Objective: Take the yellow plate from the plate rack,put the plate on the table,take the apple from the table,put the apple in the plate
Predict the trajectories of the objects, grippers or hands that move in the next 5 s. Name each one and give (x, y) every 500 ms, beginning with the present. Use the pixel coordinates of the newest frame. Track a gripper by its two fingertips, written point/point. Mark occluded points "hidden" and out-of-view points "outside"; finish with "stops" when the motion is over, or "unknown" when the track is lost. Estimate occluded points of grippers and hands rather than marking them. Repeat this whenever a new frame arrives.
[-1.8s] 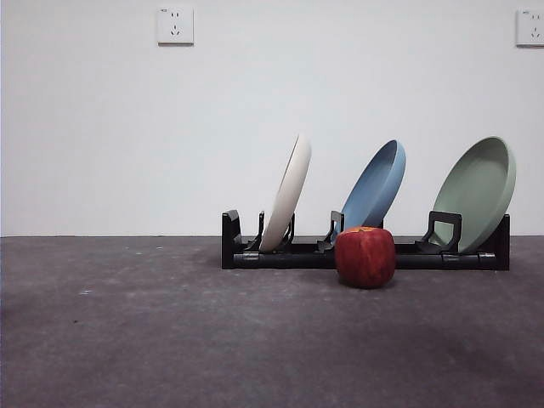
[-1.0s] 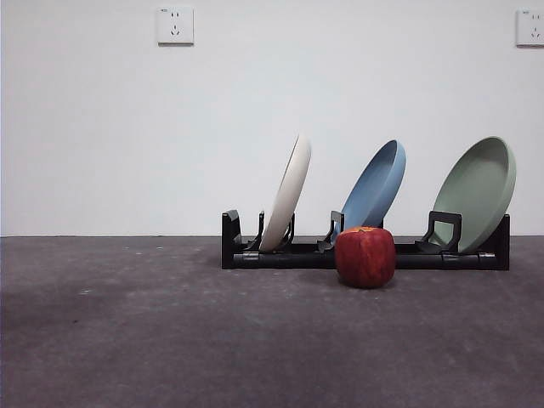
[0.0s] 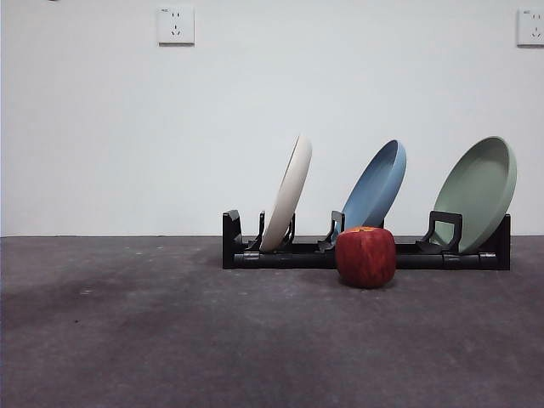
pale cream-yellow plate: (286, 193) (286, 193) (286, 193) (286, 193) (286, 173) (271, 86) (231, 160) (231, 251) (250, 298) (254, 303) (254, 303)
left gripper: outside (232, 69)/(282, 31) (266, 145)/(311, 124) (293, 167)/(312, 163) (297, 142)/(307, 142) (286, 36)/(297, 38) (259, 138)/(266, 146) (260, 258)/(266, 272) (317, 294)/(295, 322) outside outside
right gripper: outside outside outside outside outside outside outside outside outside (434, 18)/(502, 71) (376, 150)/(440, 171)

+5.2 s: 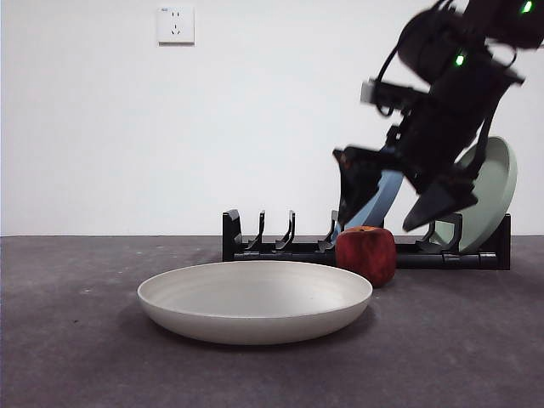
red apple: (365, 257) (365, 257) (372, 251) (316, 193) (269, 271) (268, 274) stops
right gripper: (342, 227)/(405, 229) (328, 263)/(398, 260) (337, 258)/(395, 251) (279, 200)/(345, 195) (230, 286)/(304, 265) (224, 262)/(310, 254) (331, 53)/(409, 99) outside outside outside outside

